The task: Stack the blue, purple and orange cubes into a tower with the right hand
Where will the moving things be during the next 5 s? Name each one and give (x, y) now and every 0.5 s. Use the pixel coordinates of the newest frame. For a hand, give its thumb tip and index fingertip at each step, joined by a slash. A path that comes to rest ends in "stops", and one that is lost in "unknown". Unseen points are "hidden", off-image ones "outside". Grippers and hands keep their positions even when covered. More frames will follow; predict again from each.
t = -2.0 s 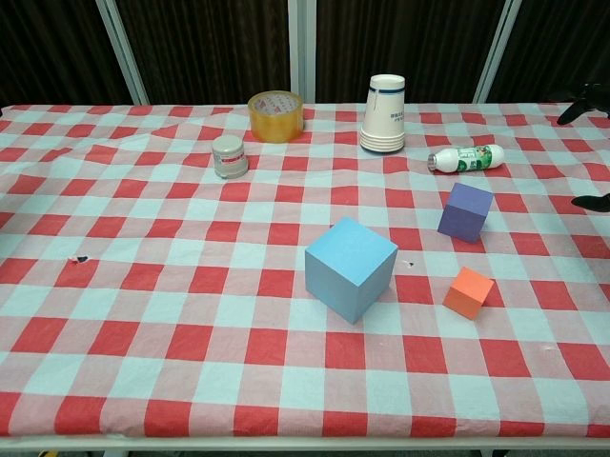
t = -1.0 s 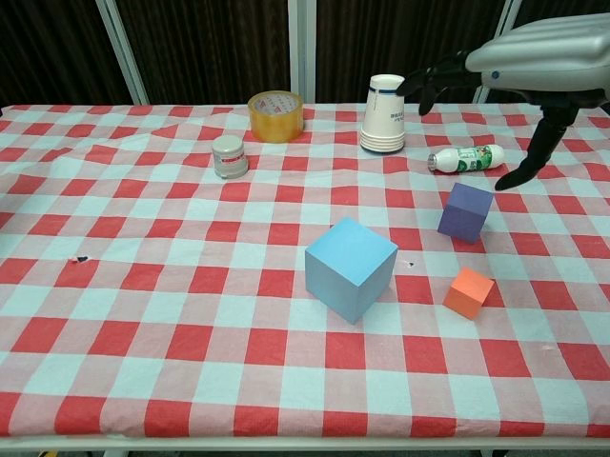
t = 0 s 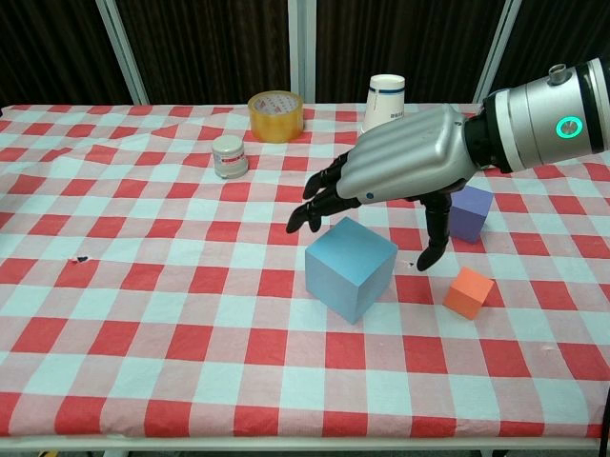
blue cube: (351, 269) (351, 269) (351, 269) (352, 257) (366, 212) (385, 171) (391, 178) (389, 187) (386, 191) stops
right robot hand: (420, 268)/(288, 230) (405, 276)/(279, 237) (387, 280)/(265, 233) (383, 267)/(264, 213) (392, 224)/(291, 157) (402, 186)/(330, 107) (401, 194)/(341, 113) (395, 203)/(343, 121) (391, 196)/(340, 113) (390, 173)/(339, 84) (480, 188)/(451, 88)

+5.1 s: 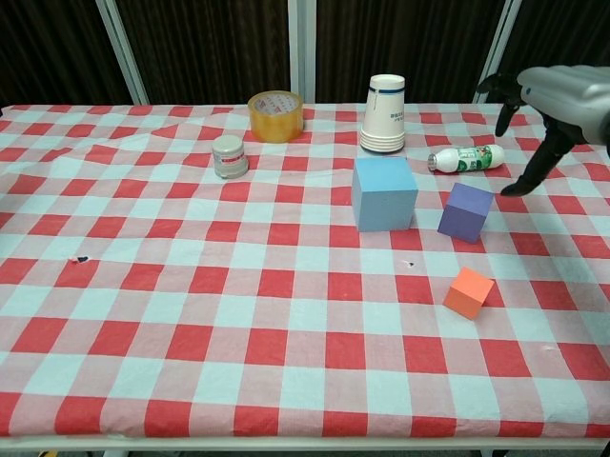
purple cube: (465, 212) (465, 212) (465, 212) (465, 212) (466, 209) (478, 179) (462, 135) (428, 144) (404, 150) (401, 153) (394, 157)
right robot hand: (502, 192)/(478, 90) (488, 227)/(471, 130) (469, 233)/(459, 141) (461, 230)/(453, 142) (458, 221)/(450, 143) (470, 189)/(456, 112) (460, 146)/(419, 71) (430, 155)/(373, 87) (406, 162)/(351, 94) (402, 166)/(349, 96) (393, 170)/(343, 99)

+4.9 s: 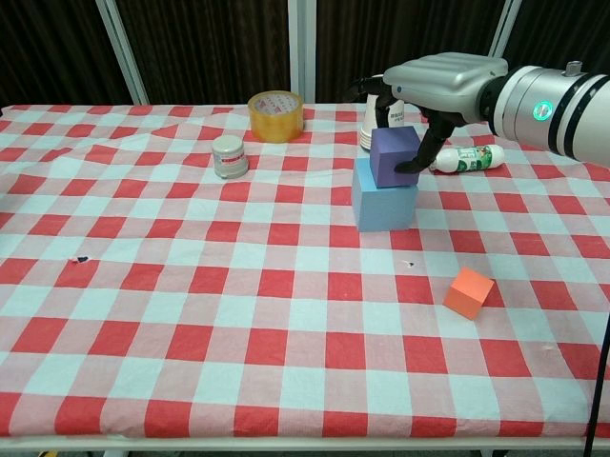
orange cube: (468, 292) (468, 292) (468, 292) (468, 292) (468, 292) (468, 292) (468, 292) (469, 292) (467, 284) (427, 197) (389, 88)
right robot hand: (396, 169)/(344, 98) (390, 173)/(339, 103) (389, 164)/(333, 85) (414, 176)/(340, 91) (485, 253)/(378, 187) (507, 292)/(394, 241) (501, 301)/(398, 259) (488, 305)/(396, 270) (481, 299)/(396, 265) (439, 212)/(350, 159) (395, 99)/(320, 40)

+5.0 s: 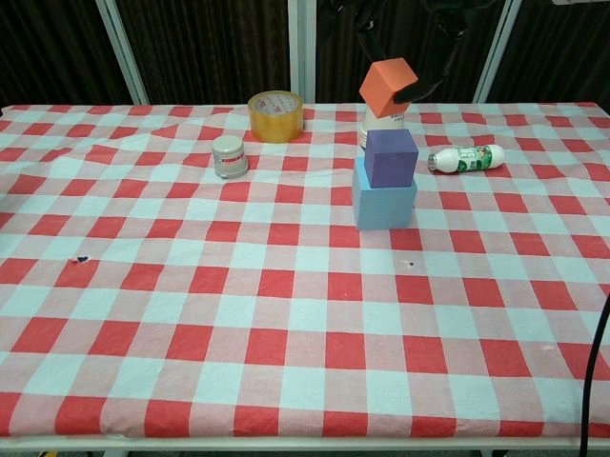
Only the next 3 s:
orange cube: (389, 88) (379, 93) (399, 111) (399, 116) (397, 121) (396, 126) (397, 127)
right robot hand: (395, 99)/(320, 40) (377, 101)/(322, 58) (395, 119)/(347, 78) (393, 124)/(352, 80) (390, 128)/(353, 85) (389, 134)/(353, 90) (392, 130)/(352, 83)

